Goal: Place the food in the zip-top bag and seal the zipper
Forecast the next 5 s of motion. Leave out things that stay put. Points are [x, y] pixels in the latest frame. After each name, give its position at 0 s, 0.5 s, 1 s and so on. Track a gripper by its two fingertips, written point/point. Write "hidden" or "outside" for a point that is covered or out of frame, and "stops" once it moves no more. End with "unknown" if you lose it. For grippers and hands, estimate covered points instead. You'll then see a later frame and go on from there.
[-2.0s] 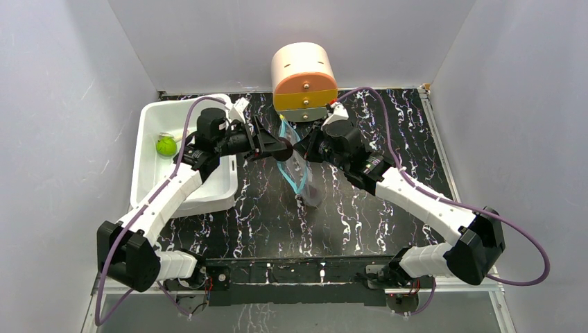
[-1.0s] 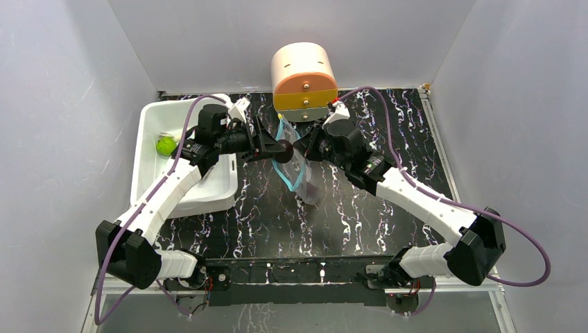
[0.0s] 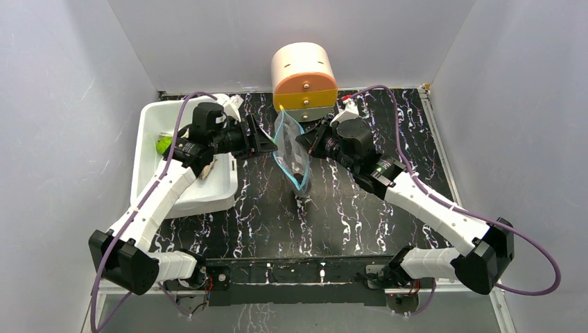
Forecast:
clear zip-top bag with blue zipper: [293, 155] [299, 157] [320, 156] [322, 157] [322, 159] [319, 161] [318, 161] [317, 162] [317, 163] [315, 165] [306, 164]
dark red plum: [298, 178] [301, 178] [322, 175] [323, 176] [322, 178] [320, 180] [319, 181] [319, 181] [318, 182] [316, 184] [308, 184]
gray toy fish: [208, 156] [208, 156] [208, 156] [208, 156] [208, 156] [208, 156] [207, 156] [207, 156] [207, 156] [204, 146] [216, 128]
robot's left gripper: [266, 152]/[277, 148] [268, 154]/[282, 149] [240, 132]/[259, 129] [198, 130]/[213, 126] [199, 146]/[212, 141] [205, 149]/[217, 146] [207, 149]/[220, 145] [214, 148]/[217, 147] [213, 145]/[215, 145] [209, 124]/[210, 124] [223, 106]/[224, 105]
robot's right gripper: [298, 137]/[298, 137] [303, 139]/[303, 139] [323, 141]/[323, 141] [328, 142]/[328, 142] [325, 143]/[325, 143] [323, 144]/[323, 144] [321, 145]/[321, 145] [321, 145]/[321, 145] [321, 146]/[321, 146] [317, 149]/[317, 149] [305, 145]/[305, 145]

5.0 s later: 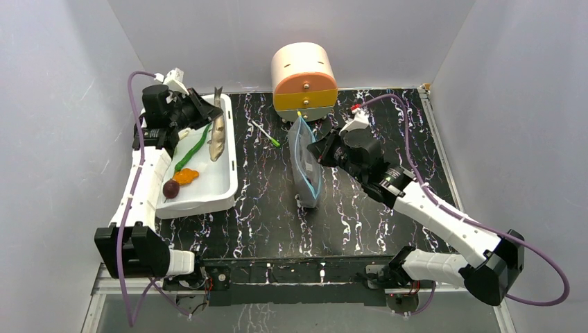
clear zip-top bag with blue zipper: [306, 164] [294, 159] [291, 158] [290, 158] [290, 160] [290, 158] [289, 154] [292, 154] [292, 154] [292, 156] [285, 158]
dark red plum: [308, 184] [296, 180] [293, 178] [292, 178] [294, 177] [296, 172] [294, 167] [300, 171] [301, 173] [301, 173] [278, 179]
gray toy fish: [217, 127] [238, 116] [263, 115] [277, 114] [279, 119] [278, 128] [282, 139] [289, 158] stops
robot's left gripper: [220, 111]/[221, 111] [235, 100]/[235, 100] [266, 98]/[267, 98] [277, 98]/[277, 97] [278, 107]/[279, 107] [277, 116]/[278, 116] [276, 115]/[277, 115] [274, 120]/[277, 120] [261, 127]/[271, 126] [268, 148]/[275, 148] [277, 149]/[277, 149]
robot's right gripper: [309, 146]/[309, 146] [299, 141]/[299, 141] [296, 139]/[296, 139] [293, 139]/[293, 139] [293, 139]/[293, 139] [293, 134]/[293, 134] [292, 131]/[292, 131] [294, 130]/[294, 130] [296, 129]/[296, 129] [298, 128]/[298, 128] [303, 134]/[303, 134]

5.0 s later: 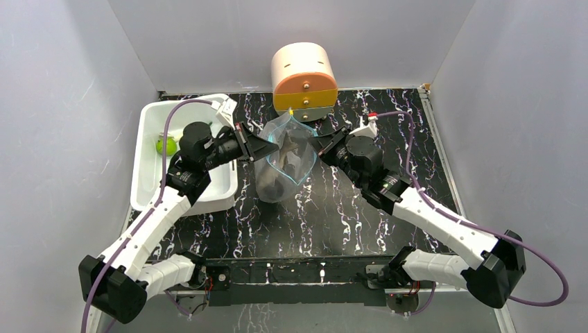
clear zip-top bag with blue zipper: [285, 158] [301, 165] [309, 170] [313, 170] stops
gray toy fish: [288, 162] [302, 165] [310, 168] [315, 167] stops
long green chili pepper: hidden hidden hidden hidden [194, 149] [194, 149] [195, 149] [197, 149] [198, 155] [198, 149] [206, 134]
orange toy food piece: hidden hidden hidden [186, 176] [186, 176] [186, 176] [186, 176] [188, 177] [210, 182] stops
robot's left gripper: [279, 147]/[279, 147] [283, 152]/[283, 152] [267, 146]/[280, 145] [227, 125]/[248, 123] [195, 129]/[213, 127] [187, 139]/[203, 138] [193, 145]/[208, 144] [199, 148]/[205, 147] [200, 150]/[203, 150] [195, 129]/[197, 128] [196, 113]/[198, 112]
robot's right gripper: [310, 139]/[310, 139] [313, 141]/[313, 141] [319, 149]/[319, 149] [324, 148]/[324, 148] [327, 148]/[327, 148] [328, 149]/[328, 149] [329, 148]/[329, 148] [329, 148]/[329, 148] [329, 148]/[329, 148] [329, 149]/[329, 149] [325, 150]/[325, 150]

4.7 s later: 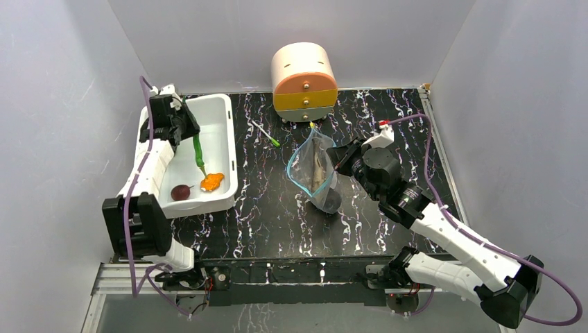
clear zip-top bag with blue zipper: [315, 172] [314, 173] [310, 172] [303, 168] [300, 167] [300, 167] [300, 167] [304, 166] [307, 164] [305, 167] [300, 172]
dark red plum: hidden hidden hidden hidden hidden hidden [316, 194] [320, 190] [325, 186] [322, 187] [316, 194]
gray toy fish: [318, 170] [315, 171] [311, 170] [305, 168] [300, 168] [301, 168] [302, 167] [305, 163] [305, 160] [302, 164] [298, 173]
long green chili pepper: [198, 147] [210, 128] [227, 116] [256, 123] [285, 126] [294, 134] [300, 143] [300, 158] [300, 171] stops
robot's left gripper: [195, 128]/[197, 127] [200, 109]/[203, 108] [230, 104]/[232, 104] [260, 112]/[261, 112] [291, 117]/[292, 118] [303, 123]/[304, 124] [303, 138]/[304, 139] [302, 147]/[303, 148] [297, 152]/[303, 155] [300, 152]/[300, 152] [301, 144]/[301, 144]
robot's right gripper: [329, 149]/[329, 149] [324, 151]/[324, 151] [321, 147]/[321, 147] [315, 144]/[315, 144] [311, 143]/[311, 143] [310, 141]/[310, 141] [313, 136]/[313, 136] [313, 135]/[313, 135] [313, 134]/[313, 134] [310, 136]/[310, 136] [306, 144]/[306, 144]

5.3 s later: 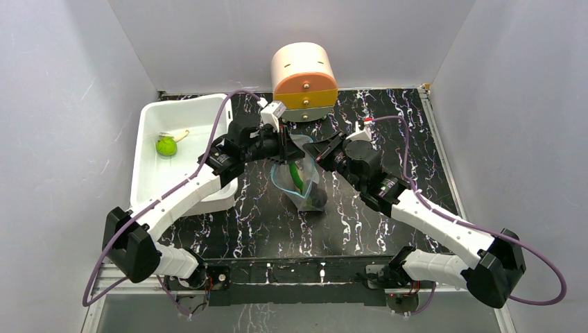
robot's left gripper: [304, 154]/[306, 155] [286, 136]/[300, 138] [264, 159]/[273, 161] [272, 162]/[279, 163] [271, 160]/[278, 161] [274, 160]/[276, 161] [280, 156]/[281, 156] [294, 152]/[294, 152] [287, 146]/[299, 150] [265, 145]/[279, 148] [264, 174]/[274, 175]

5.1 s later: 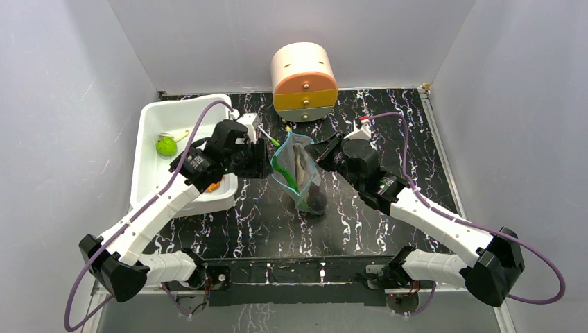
dark red plum: [317, 200] [316, 200] [296, 200] [309, 203] [316, 204] stops
gray toy fish: [300, 169] [301, 168] [298, 169] [305, 170] [308, 170] stops
long green chili pepper: [288, 178] [291, 175] [295, 169] [301, 169] stops
robot's left gripper: [262, 170]/[272, 171] [277, 173]/[277, 173] [294, 161]/[294, 161] [291, 167]/[291, 167] [276, 159]/[290, 161] [240, 134]/[267, 134] [196, 131]/[219, 126] [163, 142]/[185, 139] [153, 138]/[175, 135] [156, 142]/[178, 140] [163, 144]/[179, 143]
robot's right gripper: [307, 147]/[307, 147] [307, 147]/[307, 147] [312, 149]/[312, 149] [315, 150]/[315, 150] [316, 149]/[316, 149] [318, 149]/[318, 149] stops

